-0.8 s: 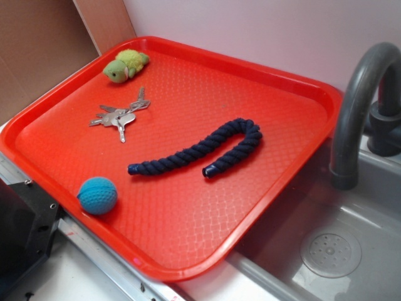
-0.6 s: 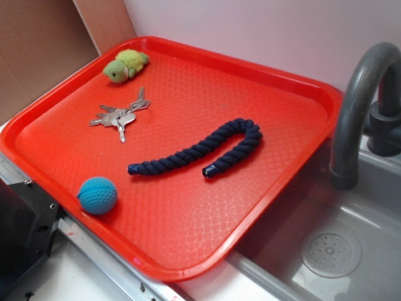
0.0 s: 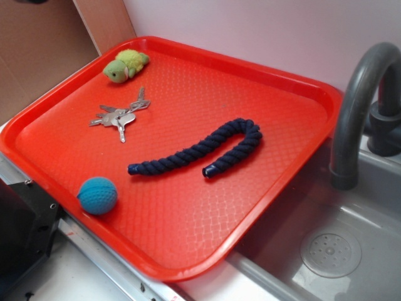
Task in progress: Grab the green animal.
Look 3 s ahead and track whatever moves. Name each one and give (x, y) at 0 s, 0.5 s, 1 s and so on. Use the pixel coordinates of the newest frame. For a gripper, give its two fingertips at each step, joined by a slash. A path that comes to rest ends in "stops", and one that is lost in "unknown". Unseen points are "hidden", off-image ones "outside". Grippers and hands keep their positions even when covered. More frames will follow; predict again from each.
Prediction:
green plush turtle: (126, 65) (126, 65) (126, 65) (121, 60) (114, 52) (107, 44) (102, 39)
robot's right gripper: outside (58, 8)/(87, 13) (89, 33)/(118, 44) (102, 58)/(130, 67) (114, 72)/(140, 82) (122, 75)/(140, 81) (97, 21)/(120, 27)

